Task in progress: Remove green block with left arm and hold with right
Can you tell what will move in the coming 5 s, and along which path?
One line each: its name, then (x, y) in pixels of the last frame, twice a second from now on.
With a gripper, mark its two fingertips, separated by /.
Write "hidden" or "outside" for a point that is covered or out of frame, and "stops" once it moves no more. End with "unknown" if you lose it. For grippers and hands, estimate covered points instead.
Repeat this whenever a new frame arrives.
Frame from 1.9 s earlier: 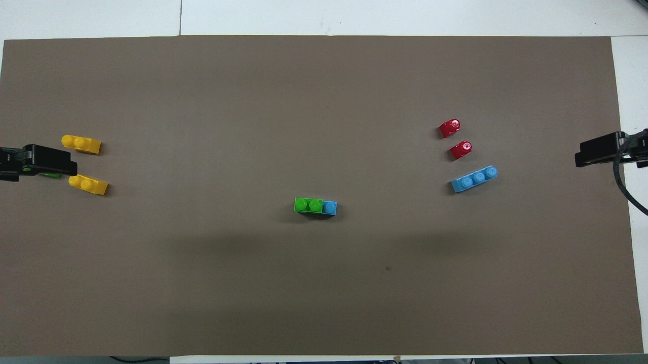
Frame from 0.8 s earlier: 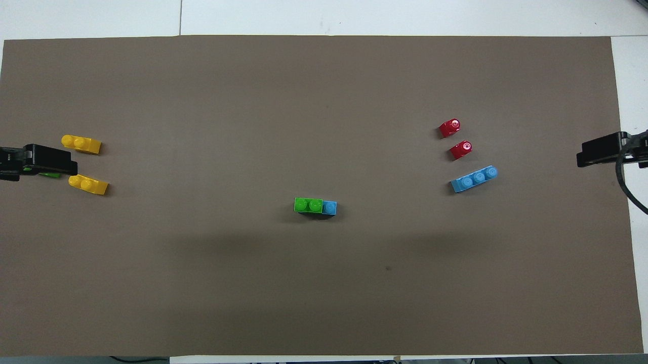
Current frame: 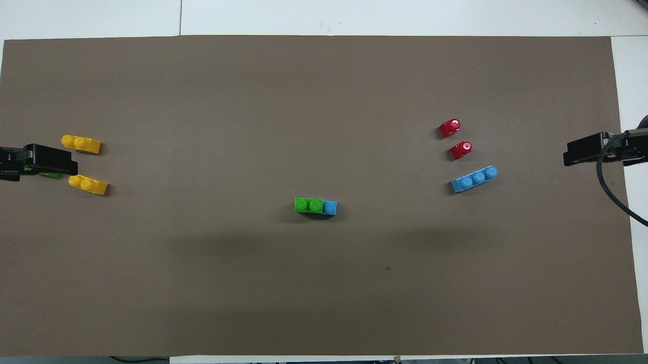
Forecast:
robot's left gripper: (71, 168)/(16, 174) (95, 167)/(42, 182) (120, 157)/(76, 191) (130, 140)/(106, 189) (142, 140)/(131, 192) (163, 153)/(158, 204) (181, 162)/(179, 212) (195, 168)/(194, 217) (205, 173)/(203, 222) stops
robot's right gripper: (626, 159)/(570, 159) (591, 153)/(539, 160) (572, 149)/(526, 170) (541, 141)/(509, 176) (495, 128)/(476, 174) (458, 126)/(446, 175) (425, 134)/(422, 177) (391, 147)/(389, 189) (364, 152)/(362, 192) (348, 158)/(346, 195) (337, 171)/(335, 207)

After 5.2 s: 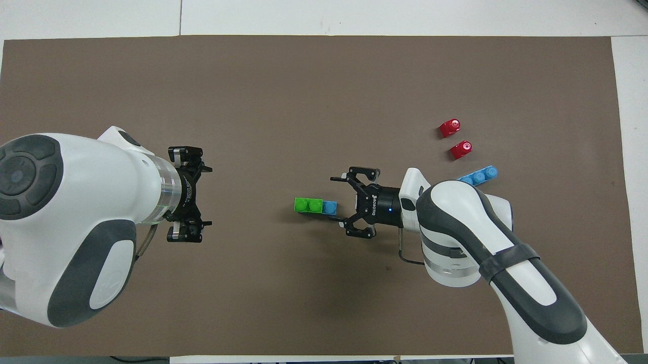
robot's left gripper: (205, 170)/(205, 219) (211, 171)/(212, 220) (211, 169)/(212, 218) (218, 170)/(221, 218) (228, 171)/(231, 218) (236, 173)/(239, 219) (245, 174)/(251, 219) (254, 176)/(259, 220) (257, 179)/(263, 222) (265, 186)/(271, 229) (271, 190)/(276, 232)
robot's right gripper: (332, 179)/(331, 215) (326, 192)/(325, 227) (335, 195)/(337, 229) (343, 194)/(344, 229) (348, 194)/(349, 226) (347, 193)/(348, 225) (344, 184)/(344, 215) (339, 179)/(340, 210) (332, 179)/(333, 210) (323, 183)/(323, 213) (322, 184)/(323, 214)

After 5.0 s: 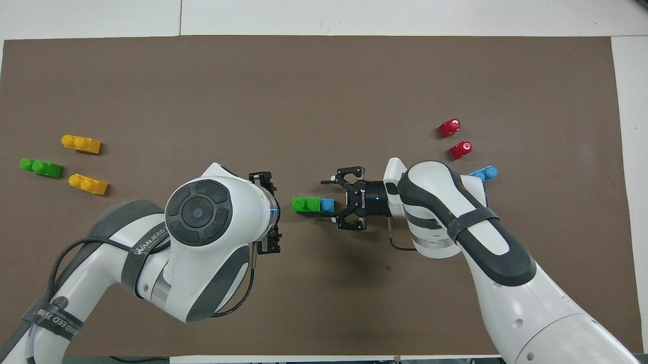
robot's left gripper: (271, 190)/(276, 232) (276, 191)/(282, 232) (281, 192)/(287, 233) (286, 188)/(293, 228) (287, 187)/(294, 226) (287, 185)/(294, 225) (287, 185)/(295, 224) (290, 188)/(297, 227) (290, 189)/(299, 227) (292, 188)/(300, 225) (299, 188)/(306, 225)

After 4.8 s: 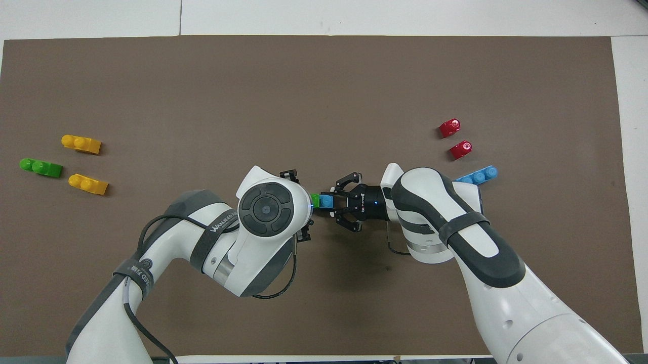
green block: (306, 201) (306, 201) hidden hidden hidden hidden hidden hidden hidden hidden (263, 192)
robot's left gripper: (295, 185)/(303, 222) (302, 190)/(309, 226) (301, 189)/(309, 225) (301, 188)/(309, 225) (302, 189)/(309, 222) (304, 190)/(309, 218) (305, 193)/(307, 207) (305, 193)/(307, 207) (305, 192)/(307, 206) (300, 191)/(303, 206) (274, 186)/(276, 203)

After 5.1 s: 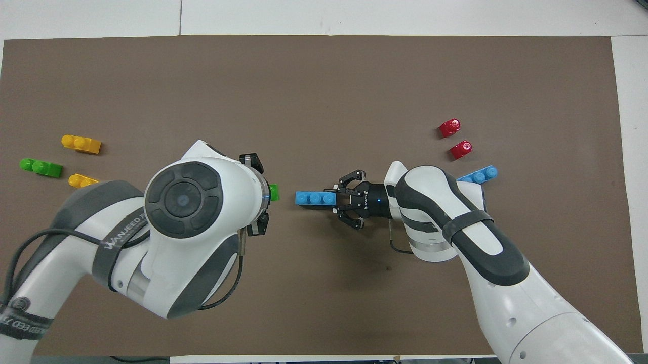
green block: (263, 192) (218, 194) (168, 195) (120, 200) (97, 208) (107, 204) (112, 199) (124, 196) (131, 194) stops
long blue block: (316, 198) (313, 189) (351, 182) (414, 190) (473, 204) (496, 213) (497, 218) (497, 216) (493, 212) (489, 207) (485, 203)
robot's left gripper: (261, 183)/(263, 200) (218, 184)/(214, 201) (175, 182)/(165, 197) (126, 187)/(111, 198) (105, 197)/(89, 205) (113, 193)/(99, 202) (115, 187)/(105, 199) (127, 187)/(123, 201) (132, 184)/(130, 198) (129, 183)/(127, 201) (127, 172)/(122, 207)
robot's right gripper: (326, 192)/(325, 205) (324, 183)/(322, 197) (354, 173)/(354, 187) (417, 181)/(419, 196) (478, 195)/(481, 210) (502, 204)/(505, 219) (502, 209)/(505, 223) (509, 204)/(513, 217) (498, 203)/(501, 216) (494, 197)/(498, 210) (489, 193)/(492, 206)

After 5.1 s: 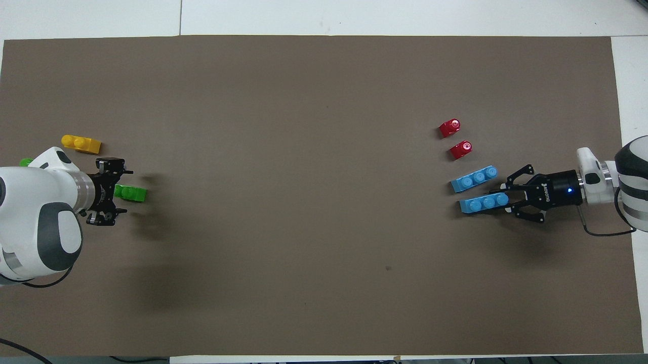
robot's left gripper: (127, 172)/(121, 207) (120, 160)/(113, 196) (106, 139)/(97, 179) (80, 131)/(60, 173) (57, 141)/(16, 173) (51, 158)/outside (65, 162)/(12, 178) (65, 163)/(10, 177) (68, 159)/(12, 171) (69, 166)/(13, 178) (70, 167)/(15, 179)
robot's right gripper: (489, 193)/(492, 206) (490, 192)/(493, 205) (491, 185)/(496, 211) (494, 180)/(501, 215) (511, 178)/(517, 213) (542, 176)/(546, 212) (578, 146)/(576, 183) (603, 114)/(585, 145) (586, 96)/(548, 114) (582, 133)/(531, 145) (629, 163)/(569, 175)

